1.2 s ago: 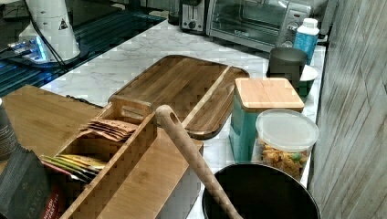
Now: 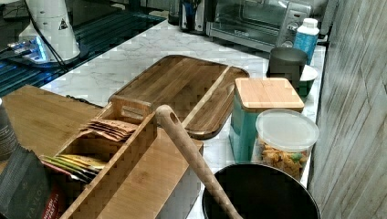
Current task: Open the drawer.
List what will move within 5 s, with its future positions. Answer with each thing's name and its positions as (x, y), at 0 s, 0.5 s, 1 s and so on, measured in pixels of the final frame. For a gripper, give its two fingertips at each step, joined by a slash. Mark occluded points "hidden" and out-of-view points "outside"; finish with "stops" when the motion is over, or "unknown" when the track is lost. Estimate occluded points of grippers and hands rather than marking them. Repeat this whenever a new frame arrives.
wooden drawer with black handle: (76, 174) (76, 174) (76, 174) (76, 174) (76, 174) (76, 174) (76, 174) (76, 174) (76, 174) (81, 168) (104, 145)
black robot gripper: (190, 27)/(209, 20) (177, 51)/(199, 42) (157, 66)/(183, 57) (137, 81)/(167, 71) (125, 97)/(157, 87) (117, 111)/(150, 101) (120, 115)/(151, 106) (122, 120)/(152, 111) (124, 121)/(153, 113) (129, 119)/(157, 111) (147, 105)/(174, 98)

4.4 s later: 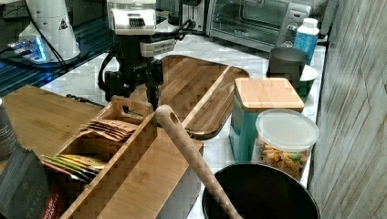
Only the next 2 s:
wooden drawer with black handle: (77, 173) (99, 150) (122, 127) (132, 116) (133, 114)
black robot gripper: (125, 122)/(154, 113) (143, 108)/(170, 101) (161, 94)/(186, 88) (169, 88)/(193, 82) (169, 85)/(192, 80)

